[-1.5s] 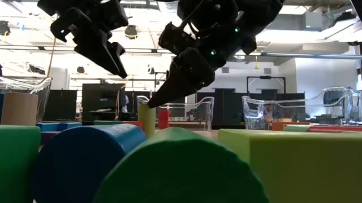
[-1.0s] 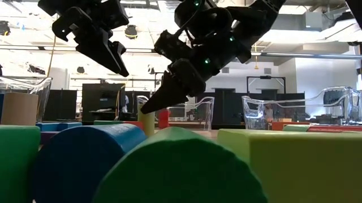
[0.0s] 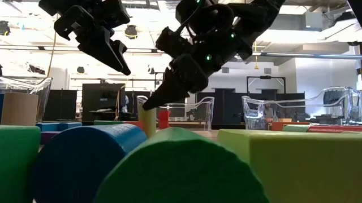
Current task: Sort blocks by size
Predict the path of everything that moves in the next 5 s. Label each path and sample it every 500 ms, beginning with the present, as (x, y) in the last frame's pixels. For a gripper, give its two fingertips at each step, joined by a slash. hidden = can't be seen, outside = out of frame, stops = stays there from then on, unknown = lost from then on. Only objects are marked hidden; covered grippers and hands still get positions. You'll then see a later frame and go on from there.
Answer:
yellow-green cylinder block: (147, 121) (152, 79) (156, 37) (153, 29) (150, 25) (144, 31) (111, 39) (54, 40) (19, 41) hidden hidden
robot's left gripper: (129, 73)/(122, 70) (139, 57)/(132, 52) (154, 34)/(148, 26) (156, 31)/(150, 22) (158, 30)/(153, 23) (155, 35)/(150, 29) (119, 52)/(112, 47) (60, 46)/(52, 39) (6, 61)/outside outside outside
robot's right gripper: (144, 107)/(145, 106) (154, 50)/(154, 53) (157, 22)/(156, 26) (153, 13)/(153, 16) (151, 10)/(152, 13) (153, 16)/(154, 19) (164, 41)/(165, 40) (186, 68)/(183, 66) (190, 72)/(186, 69) (190, 72)/(186, 69) (193, 74)/(188, 72)

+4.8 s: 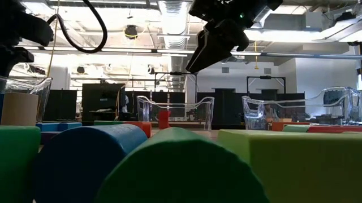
flat purple block: (68, 138) (68, 138) (68, 138) (68, 138) (68, 138) (68, 138) (68, 138) (68, 138) (87, 124) (107, 110) (129, 73)
robot's left gripper: outside (27, 70)/(11, 64) (76, 42)/(63, 34) (102, 46)/(90, 39) (105, 85)/(92, 79) (94, 108)/(82, 102) (88, 117)/(74, 111) (84, 139)/(70, 139) (85, 144)/(75, 146) (110, 127)/(103, 127) (147, 75)/(143, 73)
robot's right gripper: (191, 72)/(187, 70) (194, 75)/(189, 72) (199, 78)/(194, 75) (209, 82)/(202, 79) (218, 87)/(209, 84) (235, 93)/(224, 90) (248, 96)/(234, 93) (253, 88)/(240, 87) (250, 71)/(238, 72) (254, 74)/(242, 74) (259, 48)/(251, 49)

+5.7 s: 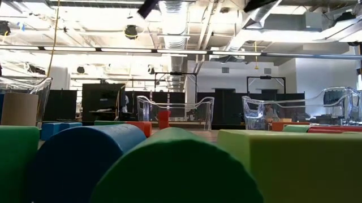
flat purple block: (150, 3) hidden hidden hidden hidden hidden hidden hidden (240, 47) (265, 78) (285, 107)
robot's left gripper: outside outside outside outside outside outside outside outside outside outside (153, 23)/(141, 16)
robot's right gripper: (248, 5)/(244, 10) outside outside outside outside outside outside (200, 8)/(201, 8) (242, 63)/(244, 61) (270, 80)/(273, 78) (287, 108)/(291, 106)

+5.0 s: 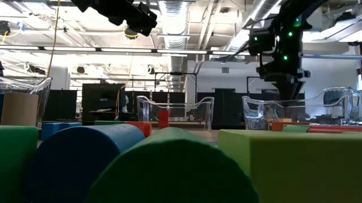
flat purple block: (285, 107) hidden hidden hidden (275, 129) stops
robot's left gripper: (153, 23)/(141, 16) (155, 21)/(142, 14) (155, 21)/(143, 14) (155, 21)/(143, 14) (155, 21)/(143, 14) (154, 22)/(142, 15) (156, 30)/(144, 23) (163, 36)/(151, 30) (166, 42)/(154, 36) stops
robot's right gripper: (287, 108)/(291, 106) (295, 120)/(299, 118) (292, 121)/(297, 119) (292, 121)/(297, 119) (286, 116)/(291, 115) (273, 106)/(277, 105) (259, 84)/(260, 86) (306, 81)/(298, 84) (303, 121)/(296, 120) (295, 126)/(290, 125) (289, 124)/(285, 124)

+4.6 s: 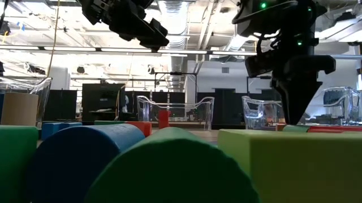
plain wooden rectangular block: (296, 132) (293, 132) (290, 131) (278, 131) (265, 131) (253, 131) (253, 131) (253, 131) (255, 131) (255, 131) (242, 122)
robot's left gripper: (165, 43)/(154, 36) (165, 43)/(153, 36) (165, 43)/(153, 36) (165, 43)/(153, 37) (170, 48)/(161, 44) (173, 48)/(165, 44) (173, 48)/(165, 44) (173, 48)/(165, 44) (173, 48)/(165, 44) (173, 48)/(165, 44) (178, 39)/(170, 34)
robot's right gripper: (295, 125)/(290, 124) (287, 124)/(283, 124) (279, 123)/(277, 124) (283, 144)/(281, 142) (259, 128)/(258, 128) (254, 120)/(252, 121) (257, 121)/(250, 121) (249, 120)/(243, 120) (258, 131)/(253, 130) (256, 131)/(253, 130) (244, 123)/(242, 122)

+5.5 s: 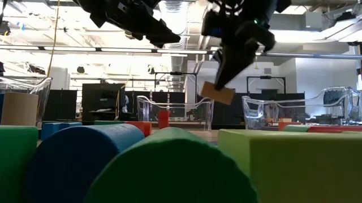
plain wooden rectangular block: (218, 93) (196, 63) (189, 58) (187, 57) (185, 56) (183, 55) (183, 61) (185, 86) (183, 109) (185, 126) (185, 126)
robot's left gripper: (178, 39)/(171, 33) (179, 42)/(172, 36) (183, 41)/(176, 35) (182, 47)/(179, 45) (182, 47)/(180, 48) (181, 48)/(180, 49) (178, 53)/(179, 54) (183, 87)/(185, 87) (182, 98)/(184, 98) (181, 98)/(184, 99) (183, 84)/(186, 84)
robot's right gripper: (216, 89)/(215, 90) (195, 61)/(195, 61) (188, 55)/(188, 55) (183, 49)/(183, 49) (182, 50)/(183, 50) (188, 54)/(189, 54) (217, 66)/(219, 65) (229, 67)/(228, 66) (238, 66)/(236, 65) (238, 66)/(236, 66) (241, 68)/(238, 67)

